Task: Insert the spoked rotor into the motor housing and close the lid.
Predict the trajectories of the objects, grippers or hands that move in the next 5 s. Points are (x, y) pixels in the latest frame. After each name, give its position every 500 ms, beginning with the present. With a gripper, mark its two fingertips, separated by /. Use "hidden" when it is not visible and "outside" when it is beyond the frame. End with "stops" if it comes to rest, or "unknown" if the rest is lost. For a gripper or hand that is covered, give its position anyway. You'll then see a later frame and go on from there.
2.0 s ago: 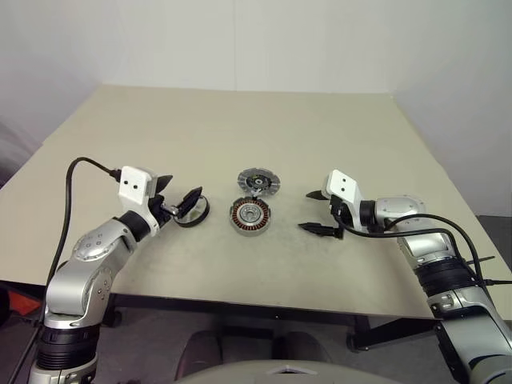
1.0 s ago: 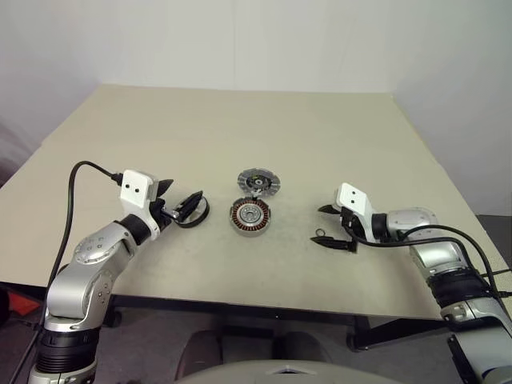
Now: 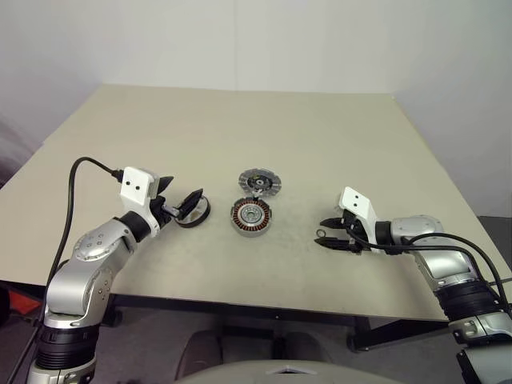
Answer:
small metal ring: (321, 234) (319, 233) (303, 219) (273, 201) (255, 206) (246, 211) (248, 212) (249, 213) (250, 213) hidden hidden
left gripper: (174, 177)/(202, 189) (170, 172)/(200, 184) (170, 171)/(200, 183) (170, 171)/(200, 183) (167, 173)/(198, 184) (166, 172)/(198, 183) stops
right gripper: (319, 223)/(314, 240) (318, 228)/(315, 234) (302, 214)/(300, 220) (272, 197)/(270, 202) (254, 201)/(253, 207) (244, 206)/(242, 212) (247, 207)/(245, 213) (247, 206)/(245, 215) (245, 200)/(241, 219) (239, 202)/(237, 212) (236, 205)/(235, 209)

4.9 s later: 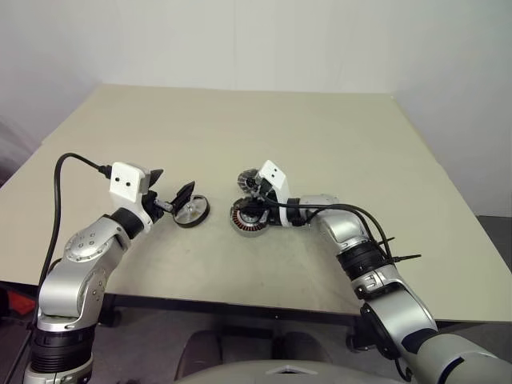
left gripper: (163, 170)/(194, 181) (163, 170)/(194, 181) (162, 170)/(194, 182) (162, 170)/(194, 182) (161, 169)/(193, 180) (159, 168)/(191, 180) (157, 168)/(190, 179) (156, 169)/(189, 180) (155, 168)/(187, 179) (151, 197)/(181, 204) (164, 224)/(190, 222)
right gripper: (235, 205)/(234, 209) (241, 206)/(240, 210) (247, 208)/(246, 212) (247, 201)/(245, 205) (246, 209)/(244, 213) (247, 210)/(245, 214) (248, 206)/(246, 210) (248, 208)/(246, 212) (252, 200)/(250, 203) (273, 199)/(272, 202) (278, 199)/(277, 202)

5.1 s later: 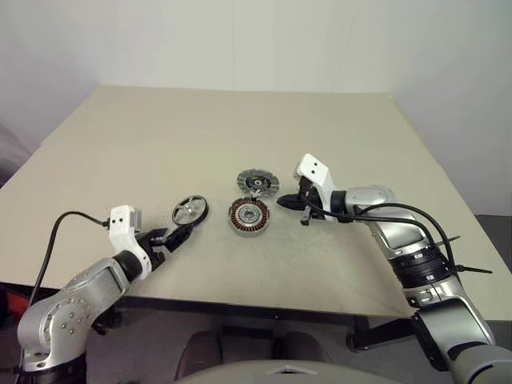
spoked rotor: (191, 211) (191, 211) (191, 211) (192, 211) (198, 210) (200, 209) (208, 209) (228, 209) (250, 209) (254, 209) (256, 208)
left gripper: (167, 229)/(193, 225) (181, 228)/(194, 216) (185, 224)/(193, 212) (185, 214)/(192, 201) (186, 211)/(189, 205) (185, 212)/(187, 207) (192, 212)/(194, 208) (209, 212)/(211, 208) (231, 211)/(232, 205) (235, 210)/(237, 205) (238, 209)/(239, 204)
right gripper: (278, 199)/(277, 202) (279, 199)/(278, 202) (280, 199)/(279, 202) (278, 196)/(278, 199) (278, 194)/(277, 198) (277, 193)/(276, 196) (283, 191)/(282, 194) (310, 186)/(309, 188) (309, 184)/(307, 187) stops

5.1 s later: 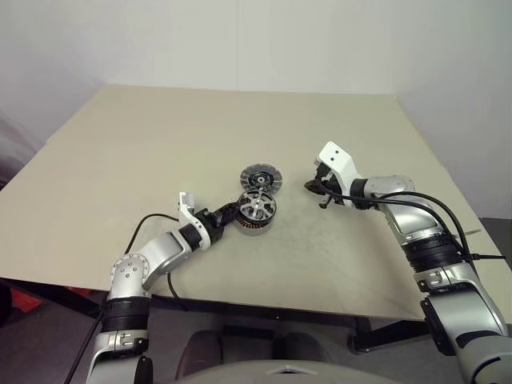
left gripper: (238, 209)/(240, 203) (237, 209)/(238, 202) (225, 214)/(227, 211) (219, 211)/(221, 208) (215, 210)/(216, 207) (210, 211)/(212, 208) (198, 205)/(207, 203) (185, 198)/(202, 198) (183, 196)/(201, 196) (179, 196)/(196, 194) (177, 198)/(194, 196)
right gripper: (306, 183)/(304, 186) (305, 183)/(304, 186) (300, 188)/(299, 191) (284, 201)/(283, 204) (262, 206)/(260, 209) (254, 209)/(253, 212) (261, 204)/(260, 208) (267, 198)/(268, 205) (265, 203)/(271, 220) (267, 213)/(273, 230) (263, 212)/(268, 231)

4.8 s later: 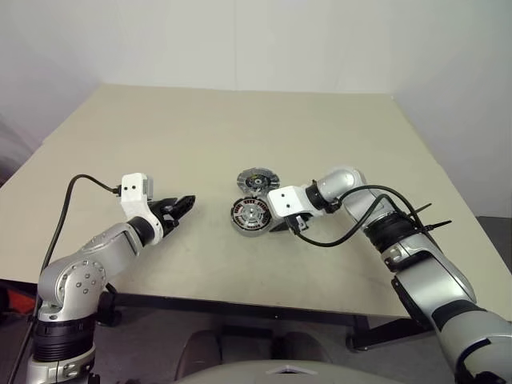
round gray motor lid: (258, 182) (258, 182) (257, 182) (260, 182) (267, 182) (278, 184) hidden (276, 200) stops
left gripper: (178, 198)/(195, 196) (175, 198)/(193, 195) (176, 198)/(193, 195) (178, 198)/(195, 196) (179, 200)/(197, 197) (182, 202)/(199, 199) (182, 207)/(200, 204) (180, 208)/(198, 204) (182, 204)/(200, 201) (185, 201)/(203, 199) (182, 200)/(200, 197)
right gripper: (263, 213)/(269, 231) (262, 212)/(268, 230) (261, 210)/(268, 232) (260, 209)/(268, 230) (261, 207)/(269, 229) (254, 203)/(266, 227) (246, 203)/(250, 224) (237, 211)/(233, 223) (209, 163)/(207, 169) (280, 156)/(279, 160) (267, 184)/(265, 188)

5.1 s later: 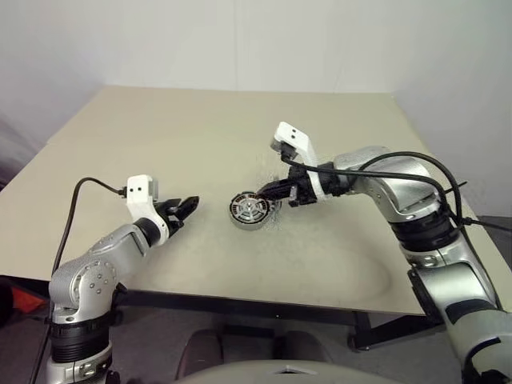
round gray motor lid: (276, 199) (279, 198) (279, 198) (278, 198) (268, 202) (259, 206) (254, 206) stops
left gripper: (181, 199)/(199, 197) (175, 204)/(194, 201) (175, 202)/(193, 199) (174, 201)/(193, 198) (169, 198)/(187, 196) (163, 196)/(182, 193) (160, 193)/(179, 190) (167, 190)/(186, 188) (166, 190)/(185, 188) stops
right gripper: (258, 191)/(257, 194) (264, 148)/(262, 152) (277, 169)/(275, 172) (285, 187)/(283, 190) (268, 191)/(267, 194) (252, 195)/(250, 198) (239, 188)/(238, 190) (254, 181)/(242, 200) (253, 190)/(240, 213) (253, 194)/(242, 214) (252, 190)/(241, 209)

